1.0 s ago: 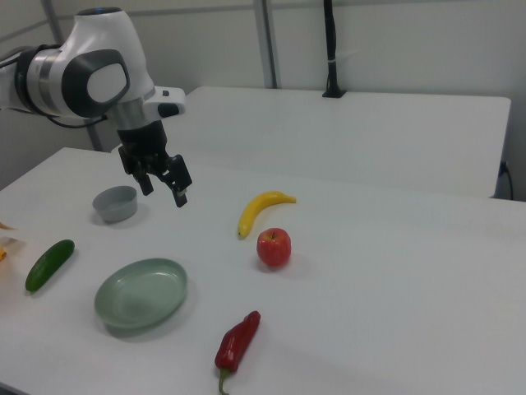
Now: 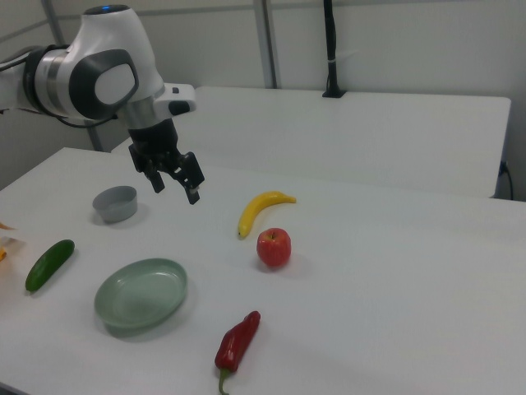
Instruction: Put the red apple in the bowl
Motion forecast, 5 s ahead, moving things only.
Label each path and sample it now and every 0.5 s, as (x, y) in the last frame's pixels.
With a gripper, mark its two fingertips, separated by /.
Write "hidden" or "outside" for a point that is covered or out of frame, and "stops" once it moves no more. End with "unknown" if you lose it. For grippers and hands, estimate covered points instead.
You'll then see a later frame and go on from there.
red apple: (274, 248) (274, 248) (274, 248) (274, 248) (275, 248) (276, 248) (276, 237) (277, 221) (227, 191) (175, 172) (126, 172)
gripper: (193, 201)/(161, 191) (228, 211)/(197, 199) (267, 227)/(237, 213) (283, 239)/(254, 226) (288, 248)/(259, 237) (285, 252)/(262, 243) (284, 249)/(262, 241) (286, 226)/(264, 219) (249, 188)/(227, 182) (176, 172)/(155, 166) (122, 173)/(103, 167)

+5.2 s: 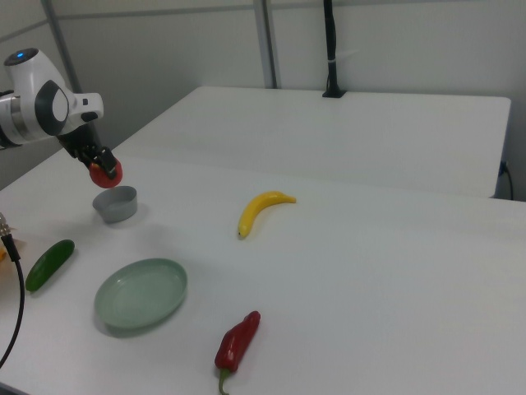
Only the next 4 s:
red apple: (106, 172) (108, 180) (109, 188) (113, 197) stops
gripper: (112, 177)/(94, 170) (117, 174)/(99, 168) (116, 191)/(97, 185) (115, 191)/(90, 184) (124, 188)/(99, 180) (140, 171)/(116, 163) (154, 183)/(127, 180) (161, 189)/(134, 183) (169, 177)/(142, 167)

